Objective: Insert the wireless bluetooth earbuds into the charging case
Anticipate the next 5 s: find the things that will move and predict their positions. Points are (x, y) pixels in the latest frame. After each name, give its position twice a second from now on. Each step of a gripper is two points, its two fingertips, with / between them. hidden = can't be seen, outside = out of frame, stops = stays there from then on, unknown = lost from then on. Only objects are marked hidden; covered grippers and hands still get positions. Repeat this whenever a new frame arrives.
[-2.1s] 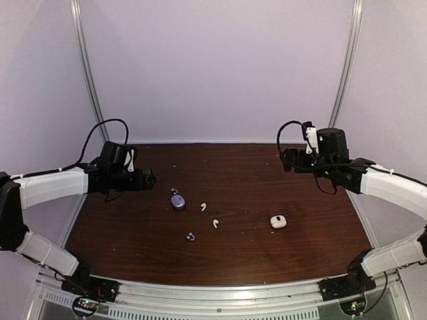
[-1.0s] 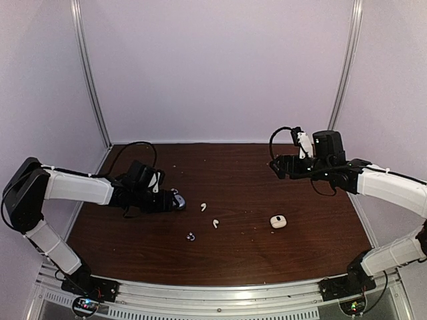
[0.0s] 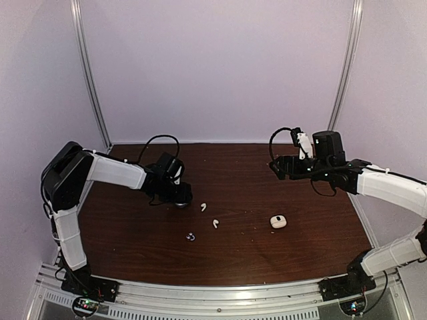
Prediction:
purple charging case: (180, 201) hidden hidden hidden (177, 199) (192, 195) (213, 189) hidden hidden hidden (225, 182)
robot's left gripper: (178, 198)/(192, 198) (172, 199)/(187, 202) (171, 200)/(186, 205) (170, 200)/(185, 209) (171, 200)/(180, 206) (191, 183)/(200, 194) (211, 180)/(220, 196) (215, 175)/(225, 190) (216, 175)/(227, 191) (213, 170)/(230, 198) (204, 176)/(221, 210)
robot's right gripper: (270, 165)/(292, 164) (269, 167)/(290, 165) (267, 168)/(287, 167) (266, 169)/(286, 167) (266, 172)/(285, 170) (258, 174)/(275, 175) (237, 179)/(251, 177) (225, 184)/(234, 183) (221, 188)/(226, 186) (221, 188)/(224, 187) (226, 186)/(229, 183)

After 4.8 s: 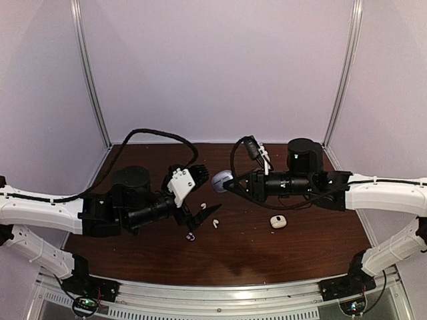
purple charging case: (223, 181) (230, 182) (230, 189) (229, 192) (228, 193) (227, 193) (226, 190) (239, 174) hidden (252, 179) (252, 180)
robot's left gripper: (202, 173)/(220, 206) (210, 177)/(222, 209) (212, 172)/(224, 194) (204, 162)/(216, 180) (211, 175)/(214, 199) (220, 187)/(221, 200) (218, 188)/(217, 196) (205, 162)/(210, 176) (213, 168)/(220, 172) (228, 175)/(232, 172) (234, 176)/(237, 173)
robot's right gripper: (224, 186)/(227, 184) (231, 188)/(233, 183) (232, 196)/(233, 190) (230, 202)/(231, 195) (230, 201)/(231, 195) (229, 202)/(230, 194) (228, 200)/(229, 192) (234, 189)/(238, 182) (254, 174)/(261, 166) (253, 183)/(258, 175) (254, 186)/(259, 178)

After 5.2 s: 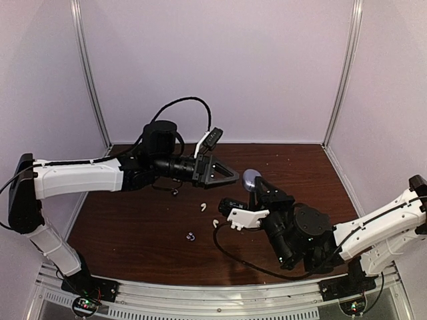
purple charging case: (252, 180) (249, 185) (250, 185) (248, 187) (247, 188) (246, 189) (244, 182) (228, 164) (224, 181) (230, 190) (233, 194)
robot's left gripper: (235, 180)/(238, 177) (239, 181)/(242, 178) (240, 187)/(244, 183) (241, 189)/(244, 186) (242, 191)/(246, 187) (242, 194)/(245, 190) (240, 186)/(242, 184) (223, 164)/(225, 165) (220, 181)/(221, 185) (227, 188)/(226, 193) (231, 195)/(230, 199)
robot's right gripper: (253, 187)/(257, 180) (250, 192)/(253, 184) (250, 191)/(253, 184) (248, 194)/(251, 187) (248, 194)/(251, 187) (247, 197)/(250, 189) (248, 203)/(258, 178) (261, 186)/(290, 154) (249, 183)/(261, 160) (240, 202)/(240, 185) (238, 204)/(237, 192)

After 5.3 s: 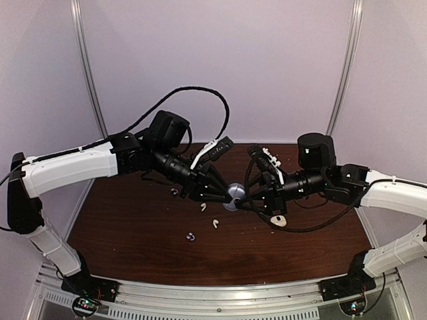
purple charging case: (234, 197) (235, 189) (237, 181) (238, 177) (240, 181) (240, 177) (241, 173) (241, 173) (237, 182) (237, 196) (236, 198)
robot's left gripper: (231, 195)/(230, 199) (231, 192)/(230, 202) (220, 174)/(220, 190) (221, 167)/(224, 182) (211, 151)/(215, 163) (229, 172)/(229, 187) (233, 171)/(232, 182) (234, 173)/(234, 181) (230, 180)/(230, 188) (229, 194)/(228, 201) (230, 196)/(229, 203)
robot's right gripper: (236, 206)/(235, 197) (235, 206)/(235, 199) (237, 190)/(237, 183) (237, 184)/(238, 178) (241, 188)/(241, 181) (241, 184)/(241, 177) (241, 180)/(241, 173) (241, 180)/(241, 173) (242, 192)/(242, 181) (238, 211)/(238, 196) (236, 210)/(236, 202)

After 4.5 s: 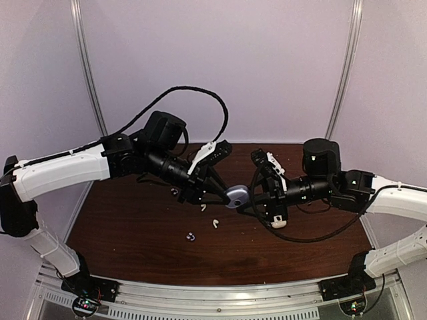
robot's left gripper: (229, 194)/(229, 202) (230, 196)/(229, 203) (231, 188)/(229, 202) (230, 183)/(230, 196) (221, 169)/(222, 181) (228, 180)/(227, 198) (229, 180)/(230, 198) (231, 183)/(232, 199) (228, 177)/(230, 190) (228, 175)/(228, 195) (234, 185)/(234, 203)

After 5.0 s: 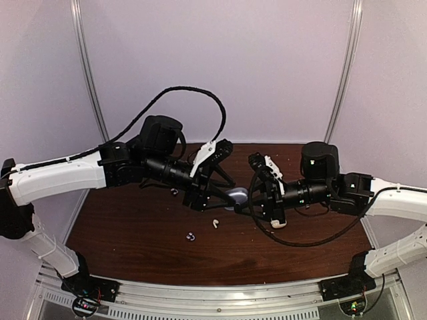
purple charging case: (236, 199) (235, 198) (234, 200) (244, 198) (248, 199) (249, 198) stops
robot's left gripper: (234, 185)/(234, 203) (230, 184)/(230, 198) (227, 177)/(228, 191) (191, 151)/(197, 160) (171, 179)/(180, 181) (175, 172)/(181, 175) (173, 186)/(180, 188) (169, 200)/(176, 201) (169, 181)/(175, 182) (169, 186)/(174, 187) (171, 193)/(176, 194)
robot's right gripper: (235, 210)/(235, 202) (234, 212)/(235, 203) (234, 216)/(235, 207) (244, 212)/(245, 204) (248, 212)/(249, 204) stops

